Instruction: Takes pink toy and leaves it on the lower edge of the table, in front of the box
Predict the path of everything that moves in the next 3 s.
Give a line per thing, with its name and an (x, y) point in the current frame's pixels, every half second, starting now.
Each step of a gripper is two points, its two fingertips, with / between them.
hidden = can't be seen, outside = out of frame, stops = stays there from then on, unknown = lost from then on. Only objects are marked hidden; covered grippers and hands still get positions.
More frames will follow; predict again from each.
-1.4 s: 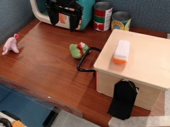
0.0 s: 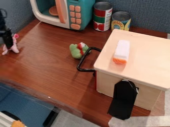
pink plush toy: (11, 45) (10, 44) (16, 37) (37, 42) (55, 63) (51, 70) (47, 73)
black robot gripper: (0, 49)/(9, 48) (1, 50)/(8, 52) (8, 44)/(14, 47) (28, 49)/(33, 51) (45, 72)/(50, 73) (41, 78)/(49, 79) (35, 78)/(52, 79)

